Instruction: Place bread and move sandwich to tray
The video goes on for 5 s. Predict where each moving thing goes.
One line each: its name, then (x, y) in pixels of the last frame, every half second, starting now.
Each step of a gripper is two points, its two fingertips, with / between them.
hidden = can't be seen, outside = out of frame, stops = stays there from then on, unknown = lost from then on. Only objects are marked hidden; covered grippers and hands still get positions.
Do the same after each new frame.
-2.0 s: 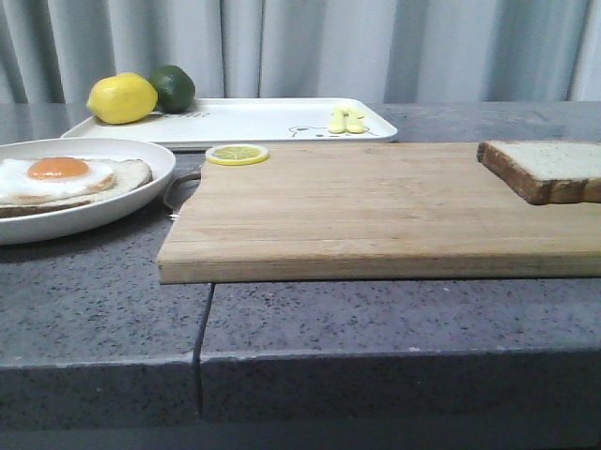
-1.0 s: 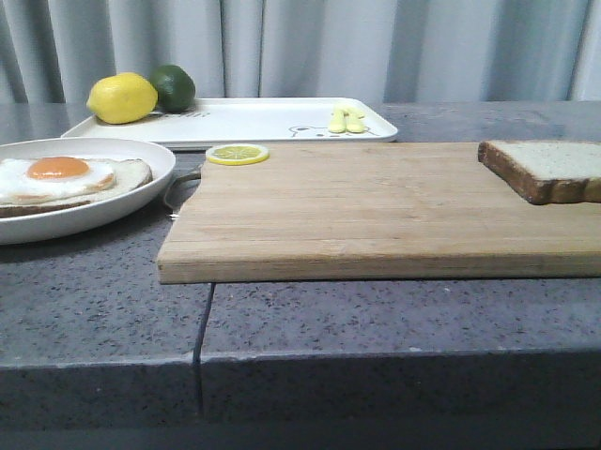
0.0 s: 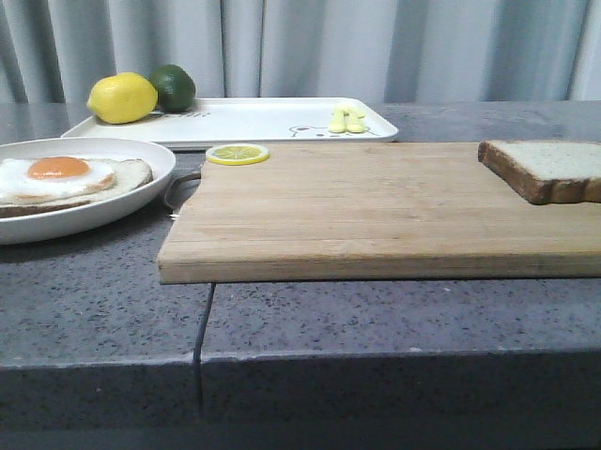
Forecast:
white bread slice: (562, 171) (561, 171) (557, 169) (552, 120) (485, 9) (341, 16) (153, 36) (66, 94) (49, 135) (56, 151) (61, 151)
robot's right gripper: outside outside outside outside outside outside outside (128, 56)/(140, 69) (118, 112)/(129, 124) (113, 136)/(127, 151) (104, 117)/(152, 166)

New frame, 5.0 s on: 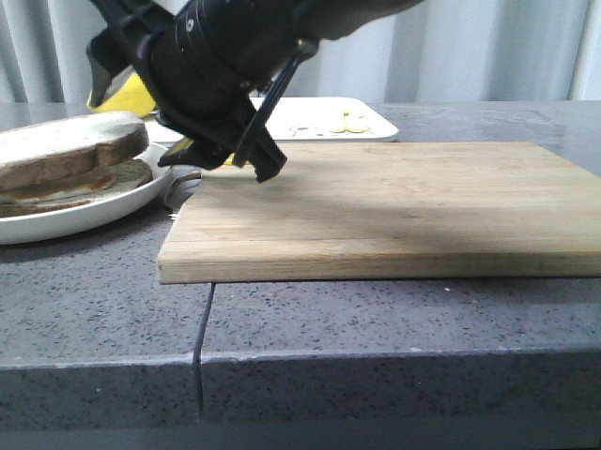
robot's right gripper: (104, 117)/(152, 166) outside outside outside outside outside outside stops

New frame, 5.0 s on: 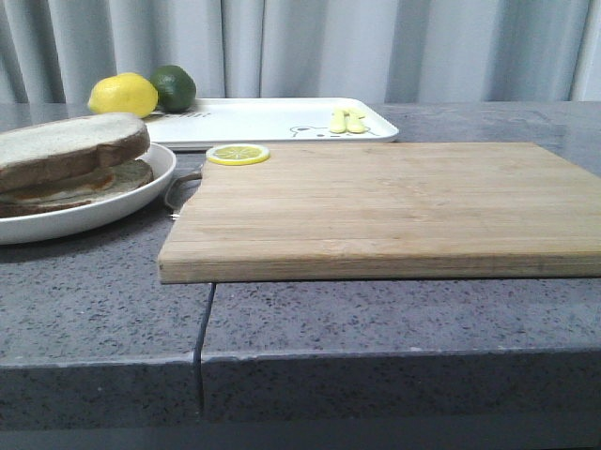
white bread slice: (61, 151) (61, 151) (61, 151) (66, 146) (87, 95) (108, 43) (190, 35) (231, 45) (243, 67) (245, 91) (247, 97)
round white plate: (58, 190) (58, 190) (58, 190) (64, 184) (82, 131) (100, 78) (177, 66) (216, 72) (228, 90) (231, 112) (232, 117)
robot's left gripper: outside outside outside outside outside outside (102, 72)/(104, 71) (156, 79)/(157, 78) (171, 106)/(172, 105) (171, 121)/(172, 120) (174, 129)/(175, 128)

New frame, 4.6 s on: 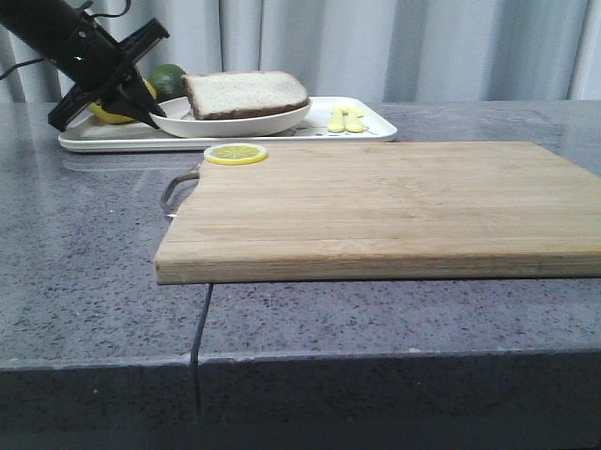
robot's left gripper: (172, 128)/(174, 127) (175, 128)/(176, 127) (170, 129)/(183, 113) (155, 125)/(174, 106) (97, 31)/(122, 15) outside outside outside outside outside outside

